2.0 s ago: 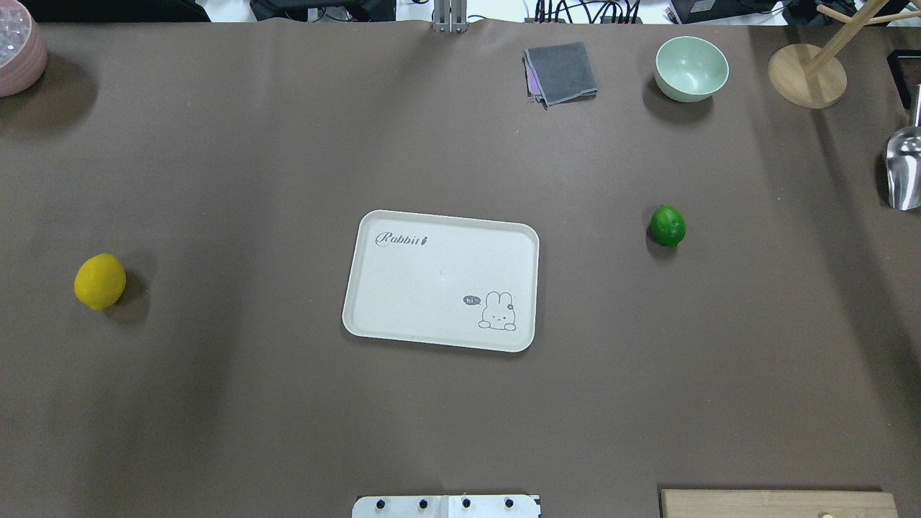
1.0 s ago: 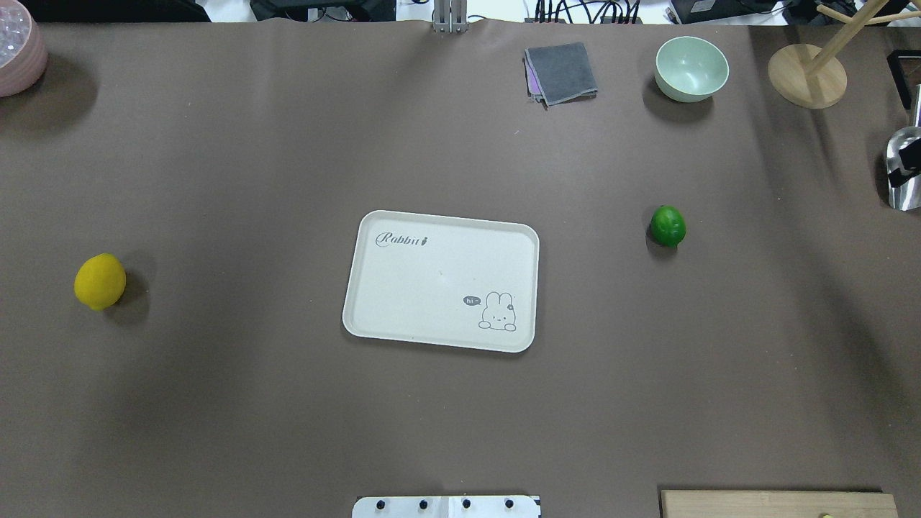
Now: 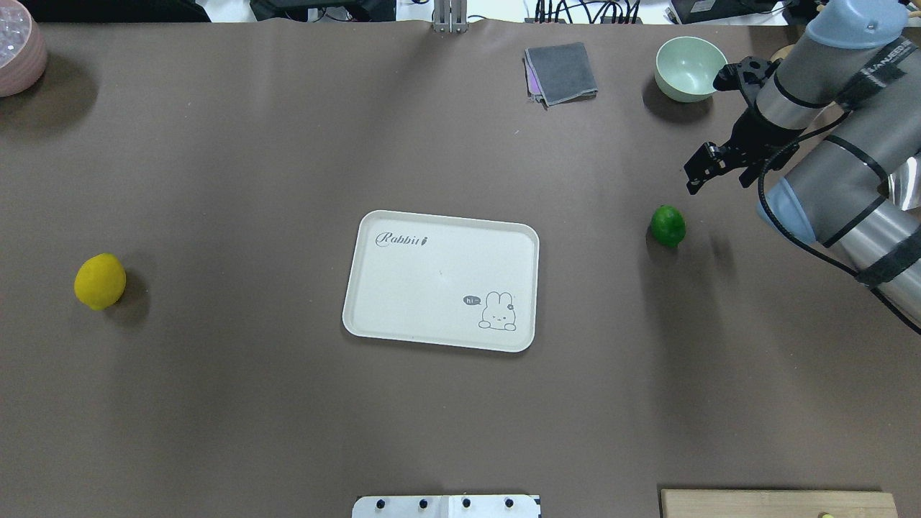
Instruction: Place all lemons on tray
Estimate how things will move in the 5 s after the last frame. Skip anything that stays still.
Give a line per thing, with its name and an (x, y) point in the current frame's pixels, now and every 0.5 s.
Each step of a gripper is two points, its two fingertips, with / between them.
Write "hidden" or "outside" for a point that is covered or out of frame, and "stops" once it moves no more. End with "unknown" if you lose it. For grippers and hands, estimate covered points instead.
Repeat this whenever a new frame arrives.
yellow lemon: (99, 281) (99, 281) (99, 281) (99, 281) (99, 281) (98, 282) (100, 275) (111, 237) (123, 200) (196, 201) (281, 211)
green lemon: (668, 226) (668, 226) (670, 227) (671, 228) (659, 227) (607, 220) (541, 230) (526, 250) (511, 270) (507, 275) (506, 276)
robot's left gripper: outside outside/(50, 222) (34, 256)/(92, 252) (65, 260)/(119, 254) (79, 259)/(132, 254) (79, 270)/(127, 266) (88, 281)/(122, 278) (97, 270)/(132, 266) (107, 197)/(146, 195) (150, 161)/(192, 158) (255, 180)/(298, 174)
robot's right gripper: (693, 191)/(742, 184) (658, 203)/(705, 193) (654, 225)/(699, 215) (645, 237)/(686, 229) (647, 238)/(674, 234) (588, 221)/(613, 214) (516, 244)/(540, 233) (495, 283)/(519, 268) (510, 245)/(550, 224) (600, 224)/(639, 205) (715, 218)/(757, 205)

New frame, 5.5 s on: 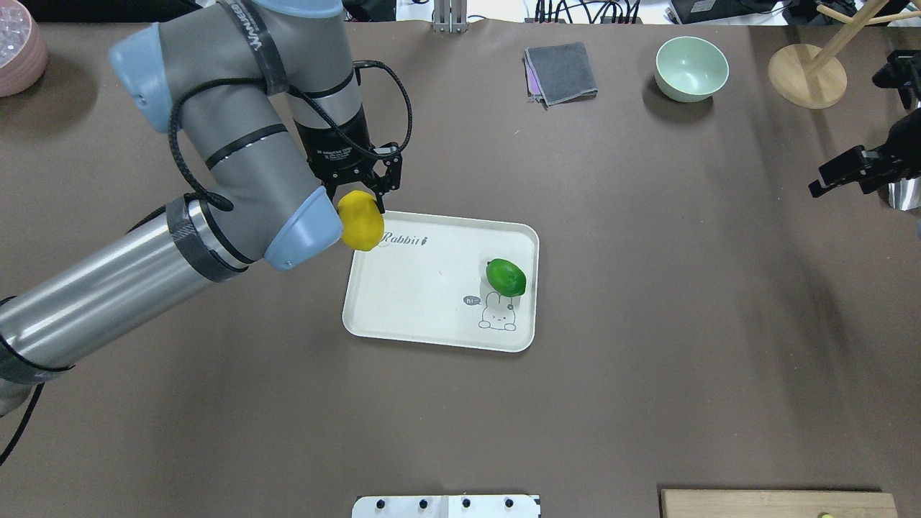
yellow lemon: (360, 220) (385, 235) (387, 251) (384, 259) stops
robot's left gripper: (338, 218)/(378, 210) (370, 233)/(406, 226) (370, 251)/(404, 245) (366, 257)/(404, 250) (345, 238)/(399, 227) (241, 190)/(301, 182) (44, 177)/(106, 177) outside outside outside outside
robot's right gripper: (812, 193)/(860, 189) (896, 177)/outside outside outside stops

